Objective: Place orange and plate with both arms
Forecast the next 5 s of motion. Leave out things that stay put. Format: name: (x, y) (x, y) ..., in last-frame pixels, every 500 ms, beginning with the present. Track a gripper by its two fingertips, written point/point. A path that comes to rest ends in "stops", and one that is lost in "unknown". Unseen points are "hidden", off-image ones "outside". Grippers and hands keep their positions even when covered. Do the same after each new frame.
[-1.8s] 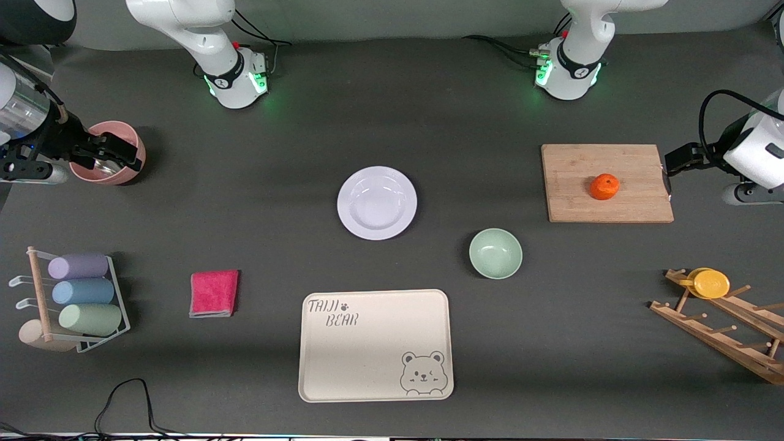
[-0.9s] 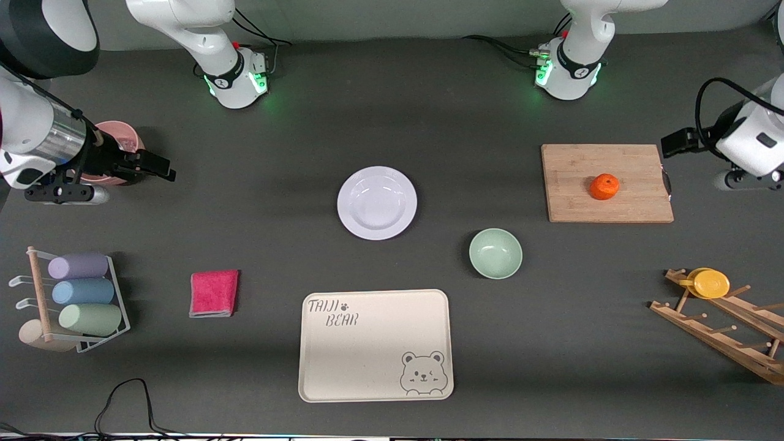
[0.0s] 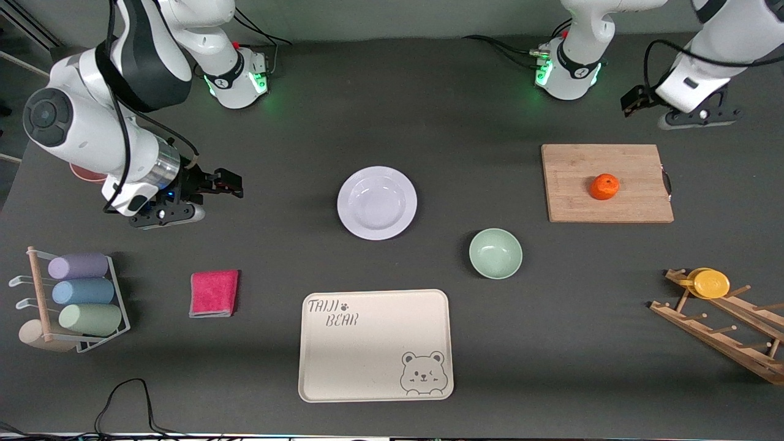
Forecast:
orange: (604, 186) (604, 186) (604, 186) (604, 186) (604, 187) (608, 190) (636, 175) (661, 154) (663, 159) hidden hidden
robot's left gripper: (627, 114)/(670, 110) (608, 153)/(644, 149) (594, 178)/(626, 174) (588, 183)/(620, 180) (593, 185)/(616, 182) (596, 187)/(619, 185) (624, 171)/(651, 169) (647, 146)/(681, 144) (635, 153)/(670, 152) (509, 182)/(539, 177) (422, 190)/(447, 182)
robot's right gripper: (202, 201)/(240, 195) (194, 196)/(233, 190) (207, 201)/(245, 194) (222, 220)/(258, 216) (246, 231)/(278, 230) (269, 241)/(298, 241) (284, 243)/(306, 241) (287, 240)/(305, 237) (295, 227)/(308, 222) (304, 223)/(315, 217) (322, 221)/(330, 214)

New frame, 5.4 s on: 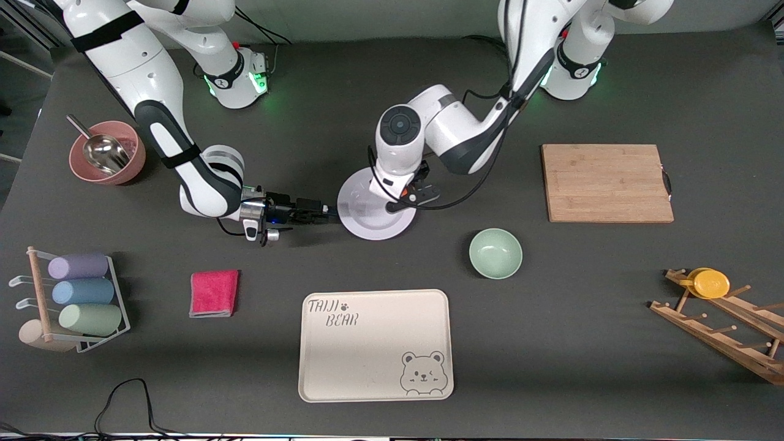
orange: hidden hidden hidden hidden (377, 197) (380, 199) (382, 206) (383, 218) (386, 235) (391, 271) (389, 306)
white plate: (376, 202) (376, 202) (376, 202) (376, 202) (376, 202) (379, 203) (380, 208) (381, 220) (383, 237) (387, 272) (384, 305)
robot's left gripper: (389, 192)/(411, 183) (370, 199)/(390, 190) (365, 199)/(387, 189) (397, 217)/(429, 202) (494, 226)/(535, 216) (600, 211)/(646, 209) (660, 186)/(709, 184) (657, 182)/(706, 179) (654, 179)/(704, 178) (650, 175)/(700, 174) (648, 175)/(697, 173)
robot's right gripper: (329, 219)/(337, 212) (336, 214)/(343, 207) (339, 212)/(347, 204) (340, 212)/(349, 204) (347, 210)/(354, 202) (350, 208)/(354, 205) (352, 212)/(353, 211) (351, 221)/(351, 220) (352, 238)/(353, 237) (352, 271)/(352, 271) (343, 299)/(343, 299)

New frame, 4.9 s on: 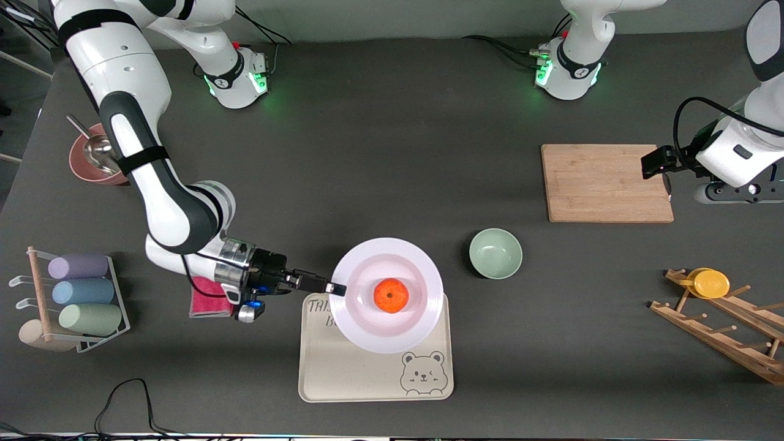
orange: (391, 295) (382, 339) (367, 361) (365, 363) (356, 382) (366, 375) (378, 363) stops
white plate: (386, 295) (377, 335) (364, 344) (361, 346) (355, 365) (364, 360) (375, 349) stops
robot's left gripper: (646, 174)/(696, 173) (662, 176)/(711, 172) (664, 176)/(713, 172) stops
robot's right gripper: (346, 291)/(346, 292) (336, 330)/(336, 330) (323, 337)/(323, 338) (321, 341)/(321, 342) (314, 364)/(314, 364) (331, 353)/(331, 353) (345, 345)/(345, 345) (345, 344)/(346, 344) (341, 344)/(345, 345) (317, 345)/(333, 348) (259, 335)/(283, 335)

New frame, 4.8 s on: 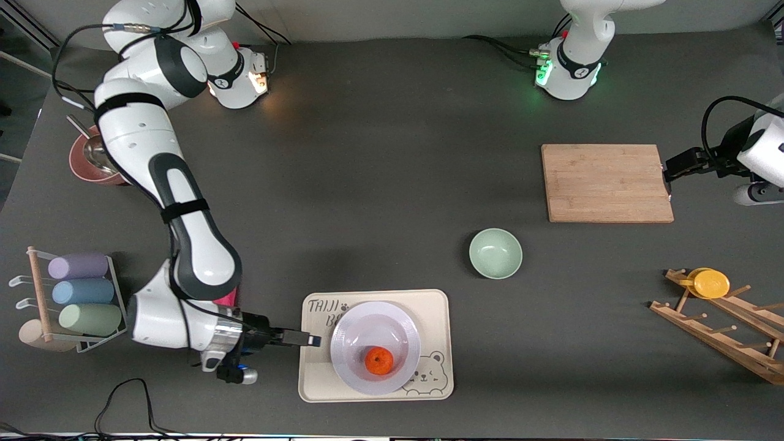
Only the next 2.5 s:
robot's left gripper: (669, 177)/(717, 173) (668, 178)/(716, 173) (664, 179)/(712, 175) (663, 180)/(711, 177) (656, 183)/(703, 180) (652, 187)/(700, 184)
robot's right gripper: (297, 341)/(318, 342) (198, 313)/(229, 312) (126, 252)/(163, 248) (119, 200)/(157, 198) (95, 148)/(141, 147) (106, 167)/(149, 166)

